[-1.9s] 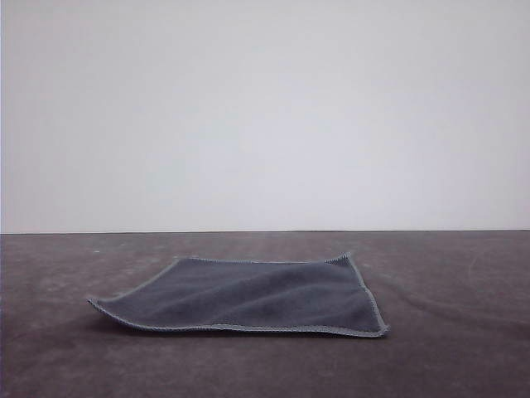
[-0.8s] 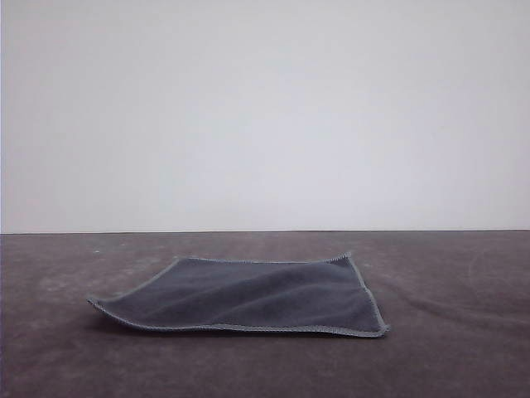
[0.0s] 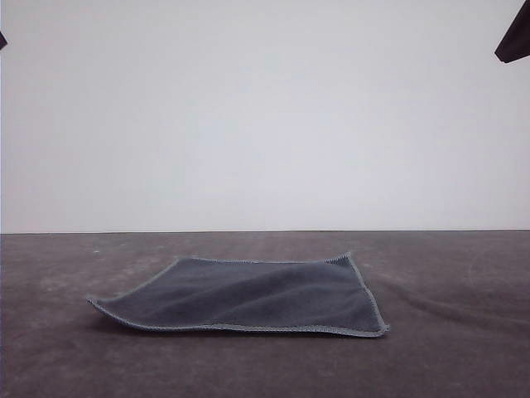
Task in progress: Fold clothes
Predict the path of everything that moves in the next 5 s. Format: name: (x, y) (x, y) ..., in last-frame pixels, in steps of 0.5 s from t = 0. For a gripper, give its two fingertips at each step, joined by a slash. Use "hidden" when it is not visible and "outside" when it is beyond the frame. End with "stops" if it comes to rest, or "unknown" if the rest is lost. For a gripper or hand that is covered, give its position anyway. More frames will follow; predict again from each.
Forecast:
grey and purple cloth: (253, 296) (253, 296) (253, 296) (253, 296) (253, 296) (253, 296) (252, 296) (252, 294) (252, 294) (250, 291) (248, 283)
robot's left gripper: outside/(3, 46) outside/(16, 37) (44, 122)/(78, 101) (115, 176)/(143, 157) (155, 232)/(180, 218) (164, 252)/(188, 239) (177, 262)/(200, 246) (204, 264)/(226, 246) (214, 255)/(214, 255) (210, 256)/(210, 256) (204, 230)/(205, 230)
robot's right gripper: (499, 52)/(505, 56) (483, 45)/(514, 64) (428, 112)/(461, 137) (384, 169)/(412, 191) (354, 206)/(378, 224) (344, 235)/(367, 255) (337, 242)/(360, 262) (320, 243)/(342, 265) (328, 255)/(333, 260) (331, 257)/(331, 257) (337, 241)/(337, 241)

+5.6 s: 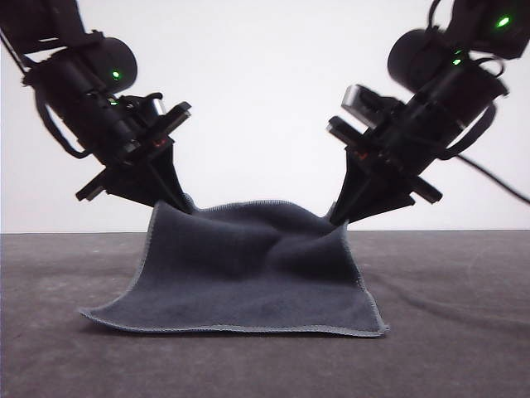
grey and purple cloth: (245, 273) (242, 267) (240, 278) (239, 294) (238, 308) (238, 308) (238, 308) (238, 308) (238, 308) (237, 307) (224, 303)
robot's left gripper: (190, 216)/(191, 216) (161, 218)/(161, 218) (152, 228)/(152, 228) (129, 256)/(162, 234) (102, 140)/(132, 109) outside outside stops
robot's right gripper: (328, 224)/(328, 224) (342, 189)/(342, 189) (342, 223)/(342, 223) (329, 214)/(349, 227) (359, 105)/(378, 124) (474, 111)/(497, 126) (417, 190)/(454, 219) (362, 272)/(396, 297) (319, 282)/(346, 311) (350, 294)/(350, 294) (293, 246)/(293, 246)

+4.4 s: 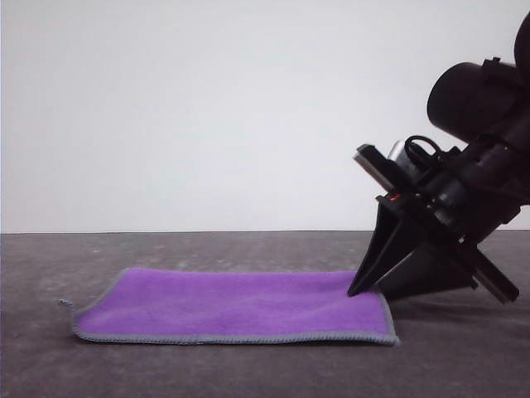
grey and purple cloth: (238, 308) (229, 305) (187, 290) (178, 290) (168, 297) stops
robot's right gripper: (349, 302)/(352, 304) (316, 265)/(316, 265) (214, 203)/(214, 203) (166, 237)/(166, 238) (129, 200)/(160, 239) (292, 168)/(327, 185) (440, 165)/(475, 180) (444, 157)/(445, 157) (437, 149)/(438, 149) stops

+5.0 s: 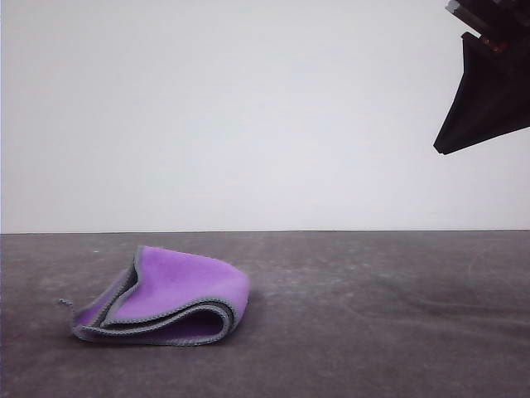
robot's right gripper: (436, 147)/(437, 148) (444, 145)/(445, 145) outside outside stops

